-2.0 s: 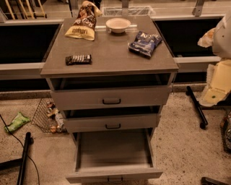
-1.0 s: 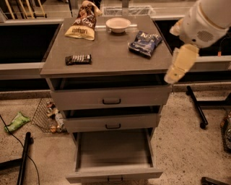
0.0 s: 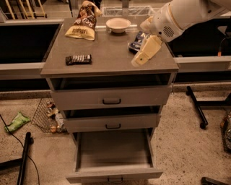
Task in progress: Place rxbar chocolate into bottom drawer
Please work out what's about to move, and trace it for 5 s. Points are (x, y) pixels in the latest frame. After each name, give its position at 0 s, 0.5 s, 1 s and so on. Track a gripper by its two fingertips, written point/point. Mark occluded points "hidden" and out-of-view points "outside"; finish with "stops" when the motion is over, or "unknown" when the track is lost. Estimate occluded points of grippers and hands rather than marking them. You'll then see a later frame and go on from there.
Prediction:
robot gripper with yellow fingers: (135, 64)/(142, 26) (123, 62)/(133, 28) (110, 58)/(122, 29) (102, 59)/(115, 32) (93, 59)/(105, 35) (83, 59)/(96, 36) (74, 61)/(88, 39) (72, 65)/(87, 43) (73, 66)/(88, 45) (74, 66)/(88, 46) (74, 65)/(85, 48)

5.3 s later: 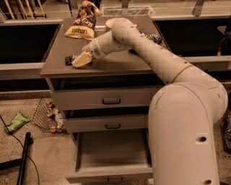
black chocolate RXBAR: (78, 60) (79, 59) (84, 57) (91, 57) (92, 58) (92, 59) (94, 70) (102, 91) (107, 110) (108, 112) (109, 122)
robot gripper with yellow fingers: (74, 64)/(83, 50) (75, 62)/(80, 53) (80, 59)/(84, 52) (87, 59)/(91, 51) (89, 60)/(93, 52) (88, 62)/(93, 53) (89, 74)/(94, 63) (98, 94)/(104, 83) (103, 114)/(109, 103) (103, 116)/(109, 105) (104, 126)/(111, 116)

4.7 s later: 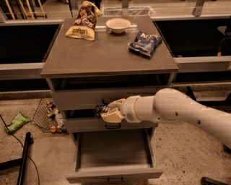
black chocolate RXBAR: (108, 112) (109, 126) (109, 137) (109, 147) (112, 150) (118, 151) (124, 151) (127, 150) (127, 150) (127, 150) (125, 150)
robot gripper with yellow fingers: (103, 116)/(109, 106) (105, 130)/(111, 121) (106, 141)/(112, 132) (106, 150)/(112, 142) (110, 153)/(115, 146) (115, 153)/(120, 147) (122, 153)/(127, 147) (125, 152)/(129, 146) (125, 151)/(129, 146) (124, 151)/(129, 146) (122, 151)/(126, 146)

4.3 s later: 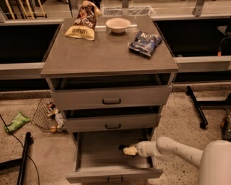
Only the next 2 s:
black chocolate RXBAR: (127, 150) (126, 150) (124, 150) stops
robot gripper with yellow fingers: (125, 151)/(130, 146) (123, 151)/(127, 146) (121, 151)/(125, 146) stops

